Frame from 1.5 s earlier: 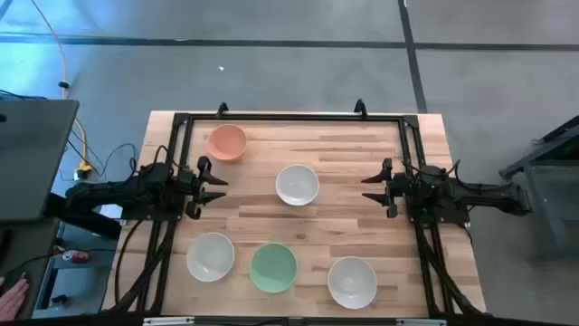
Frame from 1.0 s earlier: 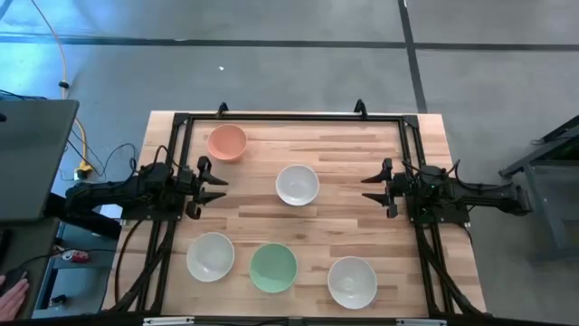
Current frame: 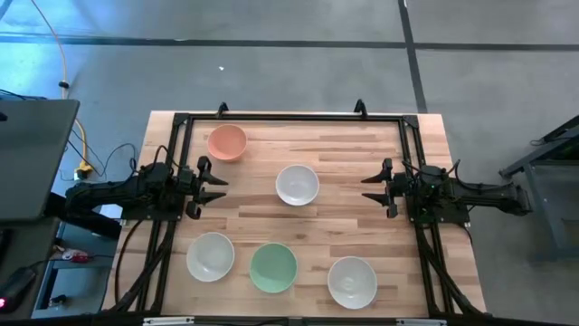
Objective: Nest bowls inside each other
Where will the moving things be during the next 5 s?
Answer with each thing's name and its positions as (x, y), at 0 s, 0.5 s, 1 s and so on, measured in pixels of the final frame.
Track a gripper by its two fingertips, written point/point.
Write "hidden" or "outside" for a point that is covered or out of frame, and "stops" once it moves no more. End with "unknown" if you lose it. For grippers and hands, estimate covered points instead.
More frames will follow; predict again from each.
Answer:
robot's left gripper: (228, 185)/(227, 194) (228, 185)/(227, 194) (228, 185)/(227, 194) (228, 181)/(226, 190) (228, 182)/(226, 190) (228, 182)/(226, 190) (228, 181)/(226, 188) (228, 169)/(227, 174) (226, 164)/(226, 169) (223, 167)/(220, 172) (223, 168)/(220, 173)
robot's right gripper: (361, 194)/(361, 183) (361, 194)/(361, 183) (361, 194)/(361, 183) (361, 194)/(361, 183) (361, 194)/(361, 183) (363, 192)/(361, 182) (363, 183)/(361, 178) (363, 177)/(362, 174) (369, 179)/(367, 172) (367, 176)/(365, 169) (341, 173)/(340, 163)

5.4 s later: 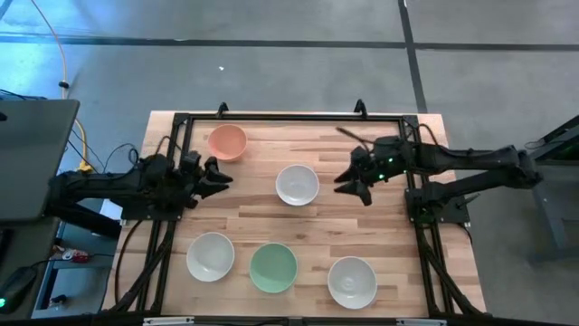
robot's left gripper: (234, 181)/(230, 187) (242, 188)/(240, 194) (239, 156)/(238, 161) (240, 165)/(238, 171) (242, 169)/(241, 175) stops
robot's right gripper: (334, 191)/(334, 183) (327, 198)/(325, 189) (322, 191)/(319, 181) (359, 235)/(357, 228) (360, 248)/(359, 238) (356, 265)/(358, 255) (354, 258)/(357, 248) (355, 260)/(357, 250) (358, 261)/(359, 252) (357, 259)/(357, 259) (357, 259)/(357, 259)

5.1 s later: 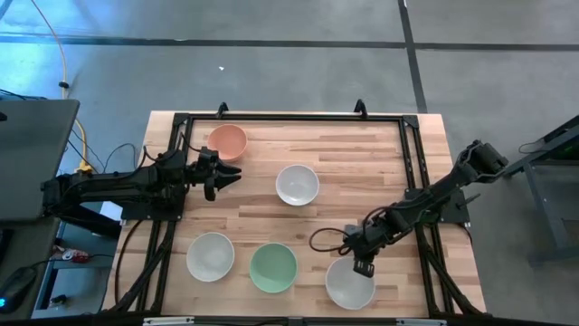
white bowl: (350, 283) (335, 267) (322, 233) (309, 197) (302, 176) (300, 178) (300, 183) (299, 187) stops
robot's left gripper: (242, 170)/(242, 176) (242, 171)/(242, 176) (242, 171)/(242, 177) (241, 173)/(242, 179) (241, 173)/(242, 179) (241, 173)/(242, 179) (241, 173)/(242, 179) (241, 173)/(242, 179) (231, 147)/(236, 152) (200, 120)/(207, 126) (208, 138)/(213, 142)
robot's right gripper: (355, 260)/(355, 260) (343, 246)/(343, 246) (334, 209)/(334, 209) (325, 180)/(325, 180) (317, 164)/(317, 164) (316, 165)/(316, 165) (314, 174)/(314, 174) (312, 178)/(318, 174) (315, 168)/(322, 161) (313, 166)/(314, 154) (314, 168)/(313, 156)

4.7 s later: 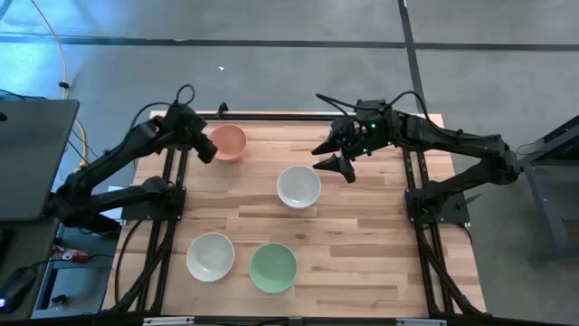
pink bowl: (227, 143) (227, 143) (227, 143) (227, 143) (227, 143) (227, 143) (227, 143) (227, 143) (229, 144) (232, 146) (241, 153)
robot's left gripper: (207, 136)/(212, 141) (210, 132)/(215, 138) (208, 123)/(213, 129) (209, 118)/(216, 122) (207, 127)/(214, 132) (210, 129)/(216, 133) (210, 128)/(216, 133) (210, 131)/(216, 136) (211, 133)/(214, 134) (217, 136)/(218, 136) (228, 143)/(228, 143)
robot's right gripper: (314, 167)/(313, 155) (315, 172)/(313, 159) (315, 172)/(313, 160) (315, 174)/(313, 163) (316, 183)/(313, 171) stops

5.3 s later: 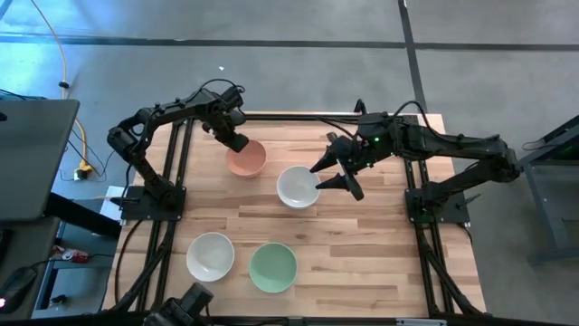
pink bowl: (246, 158) (262, 154) (281, 163) (297, 175) (300, 175) (300, 181) (299, 184) stops
robot's left gripper: (233, 147)/(233, 147) (247, 138)/(248, 138) (271, 149)/(271, 149) (285, 161)/(285, 161) (290, 158)/(290, 158) (288, 163)/(288, 163) (289, 164)/(289, 164) (289, 169)/(289, 169) (292, 165)/(294, 169) (279, 160)/(281, 169) (253, 171)/(252, 181)
robot's right gripper: (317, 187)/(312, 173) (347, 169)/(342, 152) (368, 163)/(364, 145) (372, 165)/(368, 148) (373, 167)/(370, 150) (374, 169)/(370, 152) stops

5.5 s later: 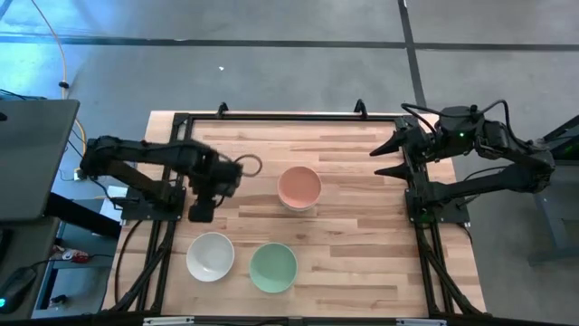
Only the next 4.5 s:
white bowl: (210, 257) (210, 257) (210, 257) (210, 257) (210, 256) (212, 249) (222, 231) (242, 199) (264, 173) (287, 175)
robot's left gripper: (214, 198)/(212, 208) (212, 223)/(209, 232) (221, 222)/(220, 231) (219, 230)/(218, 239) (219, 232)/(218, 237) (216, 231)/(216, 231) (223, 209)/(223, 209) (238, 174)/(238, 174) (254, 154)/(254, 154) (282, 156)/(282, 156)
robot's right gripper: (375, 172)/(370, 156) (374, 171)/(370, 155) (374, 171)/(370, 155) (374, 171)/(370, 155) (374, 170)/(370, 154) (374, 170)/(370, 154) (371, 171)/(367, 155) (363, 175)/(359, 159) stops

